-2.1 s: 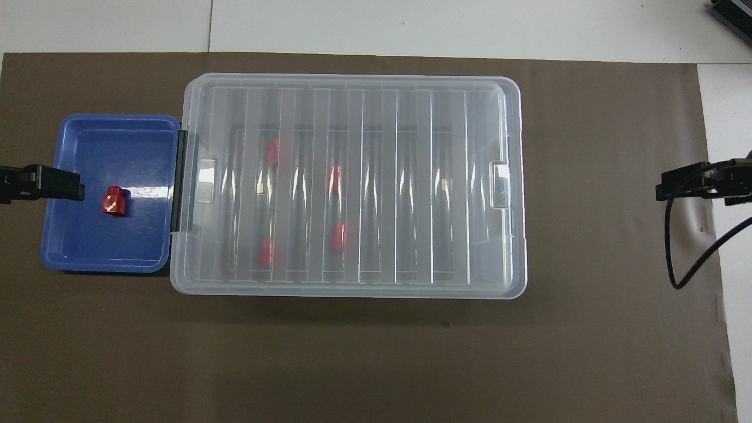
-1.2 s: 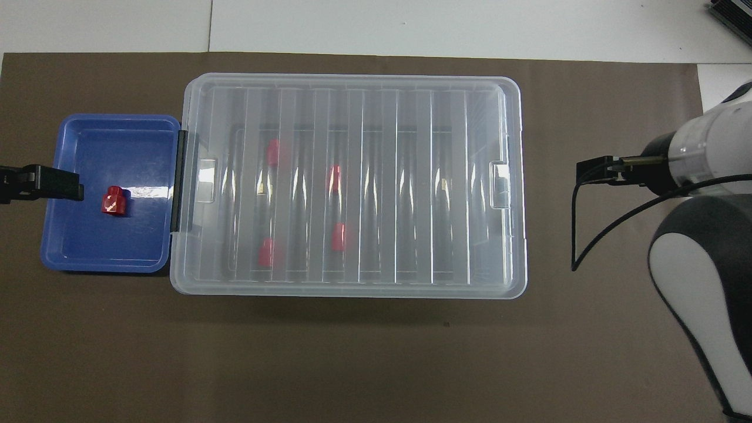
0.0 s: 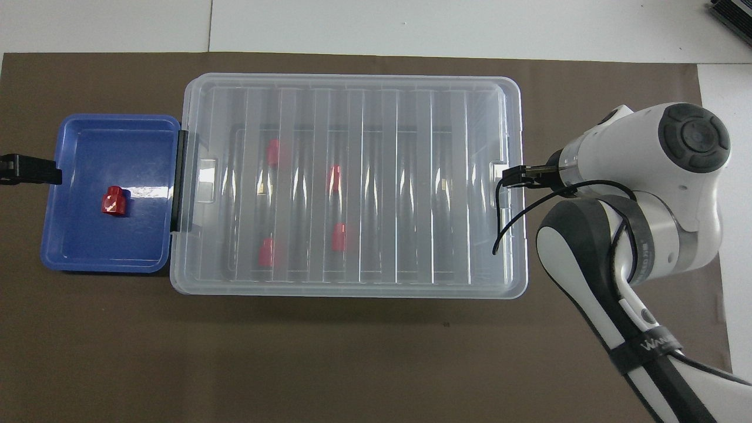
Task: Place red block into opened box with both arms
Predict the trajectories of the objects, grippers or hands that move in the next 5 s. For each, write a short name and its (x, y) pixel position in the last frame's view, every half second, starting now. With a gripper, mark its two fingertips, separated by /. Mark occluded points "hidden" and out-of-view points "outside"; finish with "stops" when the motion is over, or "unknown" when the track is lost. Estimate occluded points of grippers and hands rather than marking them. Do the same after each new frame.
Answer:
clear plastic lid: (351, 186) (386, 184) (423, 185) (444, 187) (467, 187) (473, 187) stops
red block: (114, 201) (114, 201) (114, 201) (114, 201) (111, 200) (95, 188) (124, 162) (206, 153) (249, 174) (262, 186) (265, 191)
robot's left gripper: (51, 175)/outside (73, 172)/(18, 172) (106, 188)/(59, 189) (127, 200)/(84, 201) (121, 199)/(101, 199) (100, 185)/(83, 187) (137, 155)/(117, 162) (222, 141)/(204, 150) (257, 168)/(240, 174) (267, 180)/(252, 185) (271, 185)/(257, 189)
robot's right gripper: (557, 182)/(511, 182) (589, 177)/(540, 178) (626, 180)/(575, 179) (651, 189)/(599, 185) (676, 193)/(623, 189) (685, 195)/(631, 190) (691, 195)/(637, 190) (716, 197)/(657, 188) (722, 213)/(658, 207) stops

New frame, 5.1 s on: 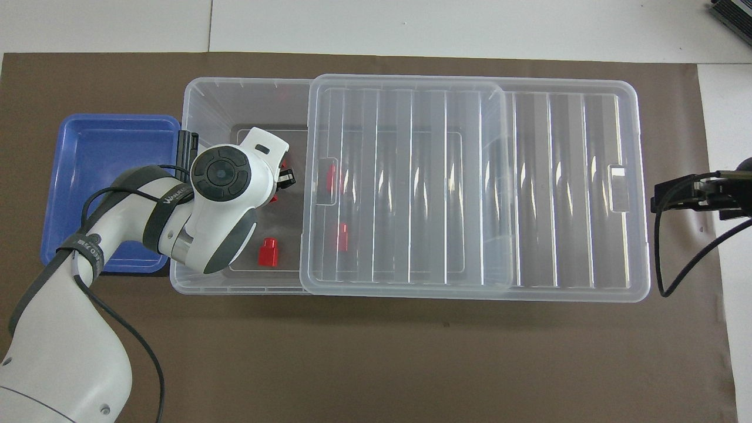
clear plastic lid: (476, 187) (476, 187) (476, 187) (476, 187) (476, 187) (476, 187) (476, 187) (476, 187) (471, 187) (453, 186) (414, 186)
robot's left gripper: (272, 185)/(257, 190) (272, 185)/(257, 190) (278, 181)/(248, 193) (276, 175)/(239, 190) (258, 168)/(216, 187) (217, 156)/(161, 177) (96, 169)/(26, 177) (50, 201)/outside (65, 220)/outside (82, 226)/(13, 226) (78, 222)/(8, 223)
robot's right gripper: (720, 212)/(656, 205) (720, 211)/(656, 205) (720, 211)/(656, 205) (720, 211)/(656, 205) (721, 209)/(656, 203) (711, 207)/(663, 202) (708, 190)/(707, 190) (683, 175)/(683, 175) (648, 177)/(648, 177) (622, 172)/(622, 172) (575, 170)/(574, 170)

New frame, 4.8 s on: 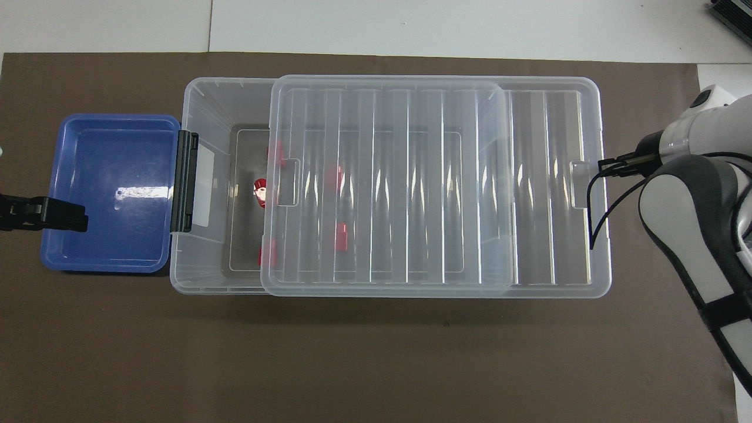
clear plastic lid: (437, 186) (389, 186) (375, 186) (364, 186) (361, 186) (356, 186) stops
robot's right gripper: (601, 171)/(600, 171) (557, 170)/(557, 170) (540, 170)/(539, 170) (533, 171)/(532, 171) (531, 171)/(531, 171) (528, 174)/(527, 174) (523, 175)/(522, 175) (546, 172)/(546, 172) (630, 178)/(606, 179) (731, 199)/(667, 195) (738, 200)/(673, 194)

